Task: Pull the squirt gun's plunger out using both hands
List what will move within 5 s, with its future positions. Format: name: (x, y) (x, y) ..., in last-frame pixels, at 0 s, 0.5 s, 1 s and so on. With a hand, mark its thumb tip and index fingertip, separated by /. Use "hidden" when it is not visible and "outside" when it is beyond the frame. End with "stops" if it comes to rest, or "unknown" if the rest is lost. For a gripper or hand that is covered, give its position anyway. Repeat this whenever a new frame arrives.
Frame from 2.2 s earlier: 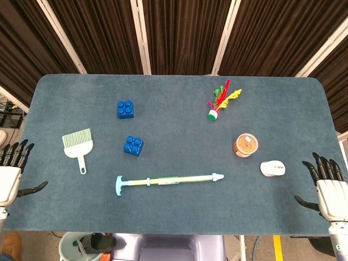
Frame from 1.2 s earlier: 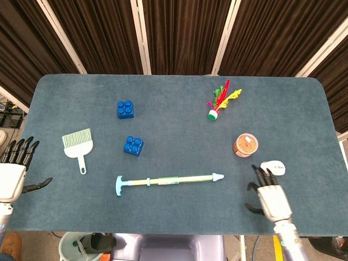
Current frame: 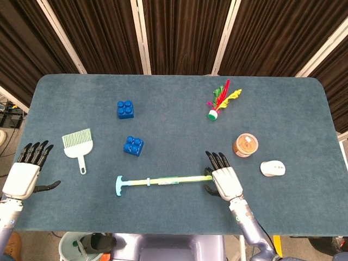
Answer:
blue and yellow squirt gun: (169, 181) (169, 181) (169, 179) (171, 178) (171, 179) (169, 180) (171, 179) (176, 176) (179, 175) stops
left robot hand: (60, 182)/(53, 145) (60, 181)/(53, 144) (59, 180)/(52, 144) (64, 181)/(59, 148) (83, 177)/(81, 152) (117, 182)/(118, 160) (132, 180)/(133, 166) (135, 175)/(135, 168) (133, 174)/(133, 167) (133, 174)/(130, 165) (129, 172)/(128, 165)
right robot hand: (206, 186)/(206, 175) (203, 182)/(203, 173) (201, 184)/(202, 175) (203, 184)/(204, 175) (203, 186)/(204, 177) (200, 187)/(202, 178) (203, 186)/(204, 177) (207, 183)/(209, 174) (210, 181)/(212, 172) stops

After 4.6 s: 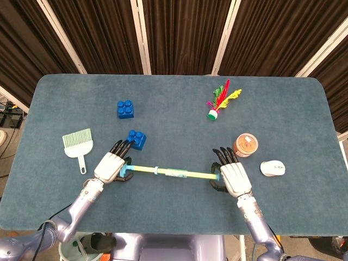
blue and yellow squirt gun: (177, 173) (177, 172) (179, 172) (182, 172) (185, 170) (189, 167) (194, 166) (197, 167) (195, 170) (189, 174) (185, 175)
left robot hand: (133, 174)/(129, 164) (128, 171)/(127, 165) (127, 175)/(127, 168) (125, 178)/(125, 171) (122, 178)/(121, 171) (117, 178)/(117, 171) (113, 178)/(113, 171) (113, 179)/(113, 172) (110, 177)/(112, 170) (106, 176)/(108, 159) (109, 177)/(110, 143)
right robot hand: (210, 181)/(213, 172) (212, 179)/(214, 171) (219, 177)/(221, 168) (227, 174)/(229, 164) (237, 169)/(240, 159) (248, 164)/(251, 154) (257, 159)/(261, 149) (265, 158)/(268, 148) (271, 167)/(275, 159) (275, 181)/(279, 170) (266, 186)/(270, 162)

